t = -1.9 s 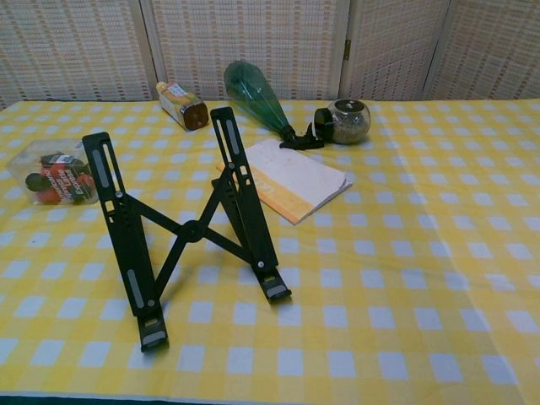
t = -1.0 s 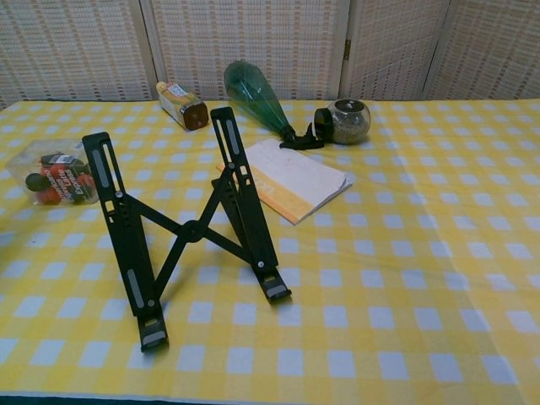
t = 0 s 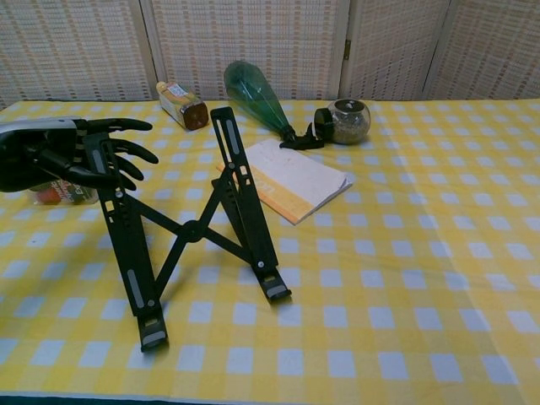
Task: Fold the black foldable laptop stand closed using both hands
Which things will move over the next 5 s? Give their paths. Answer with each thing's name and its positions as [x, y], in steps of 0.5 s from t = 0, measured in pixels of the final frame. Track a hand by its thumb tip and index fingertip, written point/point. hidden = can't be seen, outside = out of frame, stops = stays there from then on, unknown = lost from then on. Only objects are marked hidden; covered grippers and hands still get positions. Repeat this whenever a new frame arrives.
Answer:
black foldable laptop stand: [191, 230] [195, 230] [189, 235] [184, 240] [180, 244] [180, 251] [183, 254] [185, 256] [186, 258] stops
left robot hand: [116, 181]/[151, 127] [109, 169]/[171, 114] [68, 198]/[161, 126] [37, 219]/[152, 134] [23, 229]/[148, 138] [28, 219]/[142, 132] [34, 209]/[138, 127] [31, 197]/[130, 117] [44, 230]/[134, 111] [43, 264]/[145, 137] [100, 261]/[172, 143]
right robot hand: outside outside outside [371, 213]/[323, 124] [295, 211]/[251, 136] [272, 236]/[230, 182] [268, 250]/[235, 208] [267, 256]/[242, 220] [271, 255]/[246, 220] [271, 255]/[246, 221] [273, 266]/[248, 228]

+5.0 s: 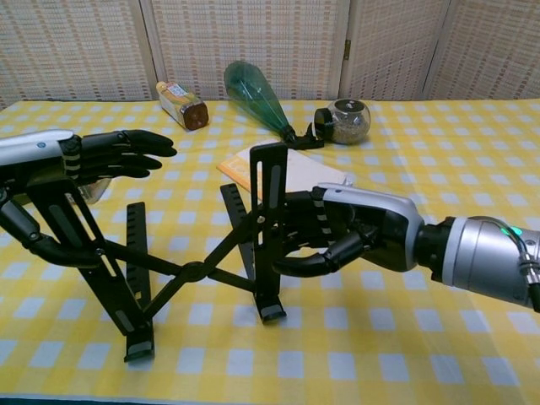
black foldable laptop stand: [189, 259] [191, 268] [201, 268] [201, 270] [197, 273] [197, 273] [197, 273] [195, 274] stops
white and orange Lexicon booklet: [284, 178] [294, 176] stops
left robot hand: [100, 261]/[172, 143] [111, 232]/[166, 132] [118, 213]/[169, 122] [103, 239]/[162, 155] [93, 272]/[156, 202] [109, 275]/[162, 216] [120, 275]/[170, 223] [128, 272]/[171, 232] [130, 269]/[166, 242] [119, 267]/[166, 201] [94, 246]/[143, 166]
right robot hand: [273, 266]/[248, 228] [285, 283]/[256, 231] [289, 298]/[253, 238] [286, 305]/[246, 238] [279, 297]/[237, 227] [276, 289]/[234, 221] [274, 290]/[232, 223] [273, 294]/[234, 230] [278, 297]/[238, 239] [276, 332]/[227, 224] [208, 322]/[177, 206]

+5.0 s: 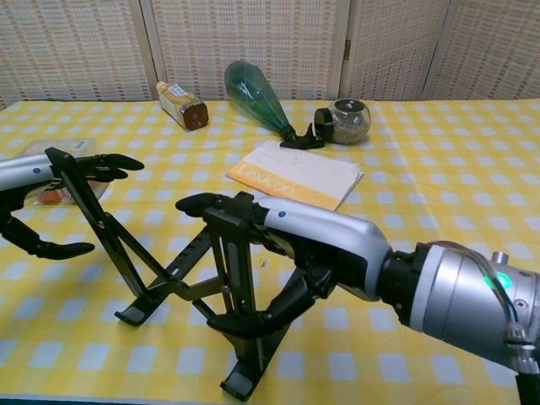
black foldable laptop stand: [193, 277] [205, 264] [225, 269] [236, 273] [236, 274] [236, 274] [236, 274] [245, 283] [247, 286] [245, 289] [240, 290]
left robot hand: [94, 246]/[143, 166] [83, 230]/[131, 149] [78, 202]/[124, 122] [92, 189]/[139, 115] [134, 207]/[188, 136] [155, 227]/[210, 160] [151, 257]/[212, 189] [159, 280]/[224, 206] [161, 286]/[225, 210] [164, 295]/[231, 216] [169, 277]/[234, 200]
right robot hand: [208, 322]/[177, 206] [217, 270]/[202, 172] [313, 220]/[295, 127] [377, 192]/[344, 96] [361, 227]/[316, 168] [315, 284]/[287, 256] [324, 280]/[298, 255] [346, 267]/[321, 242] [345, 261]/[324, 240] [330, 252]/[310, 234] [317, 251]/[298, 231]

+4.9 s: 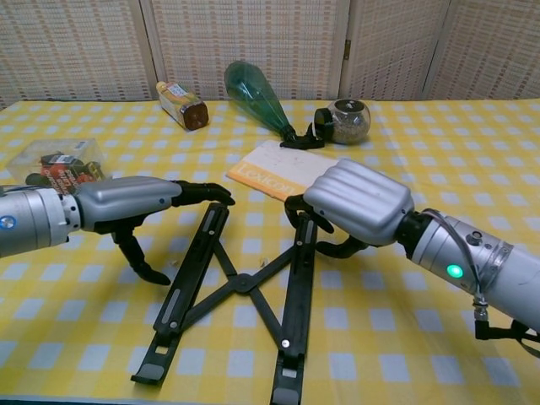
left robot hand: [169, 283]/[234, 203] [172, 257]/[234, 187] [178, 243]/[237, 177] [186, 247]/[243, 176] [193, 252]/[248, 179] [202, 258]/[257, 182] [207, 254]/[259, 174] [190, 235]/[235, 152] [168, 224]/[209, 141] [161, 225]/[201, 142] [156, 222]/[195, 139]
right robot hand: [316, 246]/[298, 227] [320, 269]/[298, 250] [321, 290]/[297, 271] [319, 303]/[294, 286] [309, 306]/[285, 289] [290, 301]/[267, 285] [277, 295]/[234, 267] [278, 302]/[199, 262] [281, 314]/[189, 282] [273, 310]/[197, 288] [267, 299]/[215, 286]

